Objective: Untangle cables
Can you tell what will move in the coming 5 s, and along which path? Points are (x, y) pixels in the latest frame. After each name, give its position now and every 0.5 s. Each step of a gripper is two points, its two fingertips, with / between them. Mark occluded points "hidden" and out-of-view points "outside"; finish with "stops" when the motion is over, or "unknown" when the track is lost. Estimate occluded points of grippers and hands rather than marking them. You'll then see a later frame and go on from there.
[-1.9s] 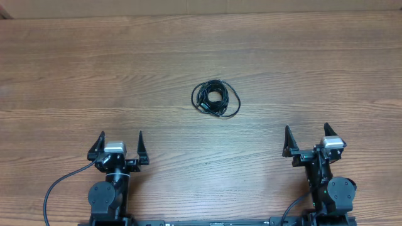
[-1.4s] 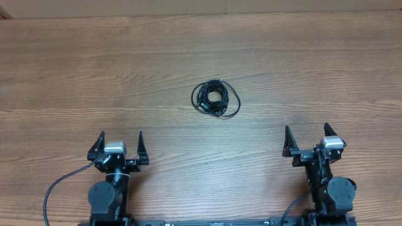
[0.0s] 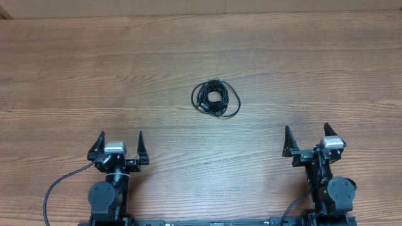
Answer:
robot's right gripper: (289, 127)/(324, 124) (289, 127)/(324, 124) (289, 127)/(324, 124) (288, 127)/(322, 123) (283, 127)/(303, 125) (302, 118)/(333, 108) (274, 80)/(303, 80) (223, 98)/(245, 101) (211, 100)/(237, 103) stops

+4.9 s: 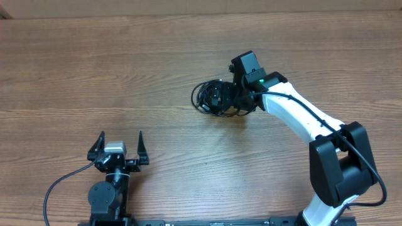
robot's left gripper: (105, 133)/(139, 132) (110, 123)/(146, 128) (116, 103)/(154, 118) (137, 91)/(166, 99) (144, 103)/(170, 107) (139, 105)/(166, 109) (134, 107)/(162, 110) stops
robot's right gripper: (210, 98)/(235, 103) (209, 98)/(235, 102) (209, 93)/(232, 98) (209, 95)/(234, 100) (208, 95)/(234, 100) (208, 95)/(234, 100) (208, 93)/(233, 98) (206, 86)/(231, 91) (206, 88)/(231, 93) stops

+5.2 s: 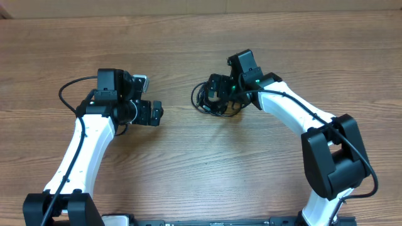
thin black cable: (214, 96) (214, 96) (213, 96) (212, 95) (210, 95) (202, 96) (190, 97) (187, 91) (190, 88) (190, 82) (191, 73)
black USB cable 1: (215, 99) (215, 98) (214, 98) (213, 97) (210, 97) (204, 99) (200, 106) (208, 109) (208, 108) stops
black USB cable 2: (214, 98) (213, 98) (212, 97) (211, 97) (208, 97) (202, 99) (201, 106) (211, 109) stops
robot's left gripper: (134, 109)/(161, 112) (134, 109)/(161, 112) (134, 109)/(161, 112) (134, 109)/(161, 112) (134, 109)/(161, 112) (131, 103)/(159, 106) (146, 104)/(171, 102) (152, 104)/(175, 101) (150, 109)/(173, 106) (153, 103)/(178, 108) (167, 97)/(188, 104)
robot's right gripper: (207, 88)/(232, 94) (212, 89)/(227, 93) (213, 87)/(227, 90) (215, 91)/(228, 94) (221, 92)/(222, 92) (205, 87)/(205, 87) (188, 78)/(188, 78) (190, 77)/(190, 77) (189, 68)/(189, 68) (188, 58)/(188, 58) (188, 51)/(188, 51)

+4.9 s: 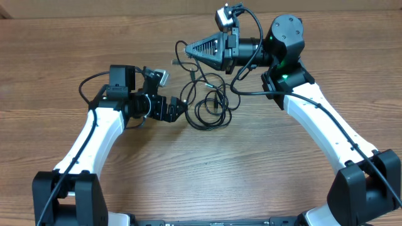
thin black cable: (192, 73) (190, 74) (195, 70) (201, 66) (182, 46) (165, 46) (135, 59) (115, 94) (106, 98) (100, 101) (100, 101)
black USB cable 1: (209, 105) (210, 105) (210, 105) (210, 105) (206, 105) (203, 110) stops
robot's left gripper: (164, 100)/(186, 106) (174, 91)/(191, 100) (185, 92)/(197, 98) (191, 90)/(191, 90) (159, 48)/(159, 48) (142, 19)/(142, 19) (114, 34)/(115, 34) (73, 102)/(74, 101) (88, 99)/(96, 84) (79, 102)/(104, 91) (85, 82)/(112, 80)
robot's right gripper: (188, 50)/(188, 50) (188, 52)/(188, 52) (188, 50)/(188, 50) (210, 38)/(210, 38) (234, 54)/(239, 62) (237, 65)/(246, 74) (214, 74)/(232, 85) (215, 73)/(234, 84) stops

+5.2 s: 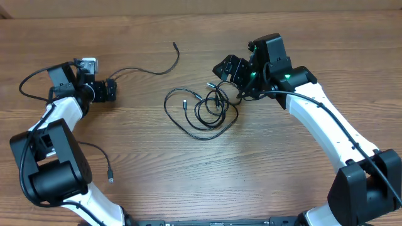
thin black cable: (100, 101) (96, 96) (83, 83) (73, 58) (86, 35) (101, 48) (79, 63) (71, 66) stops
robot's left gripper: (89, 84)/(115, 85) (101, 83)/(102, 83) (68, 23)/(68, 23) outside outside (54, 4)/(54, 4) (29, 52)/(51, 44) (47, 69)/(71, 54) (67, 70)/(84, 50) (76, 64)/(81, 59) (62, 34)/(62, 34)

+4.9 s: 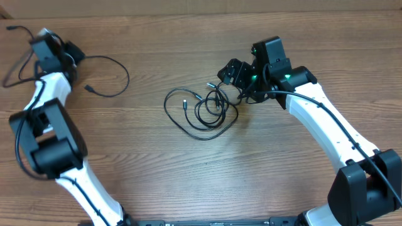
thin black cable: (69, 67) (69, 67) (69, 67) (69, 67) (69, 66) (69, 65) (74, 26) (94, 28) (87, 33) (80, 39) (74, 52)
robot's left gripper: (73, 49)/(73, 49) (36, 25)/(53, 10) (70, 58)/(89, 39) (77, 68)/(88, 47) (78, 59)/(87, 43) (89, 54)/(89, 54) outside outside outside outside (13, 39)/(18, 30)
robot's right gripper: (220, 75)/(243, 88) (220, 76)/(243, 89) (231, 76)/(257, 89) (242, 72)/(267, 86) stops

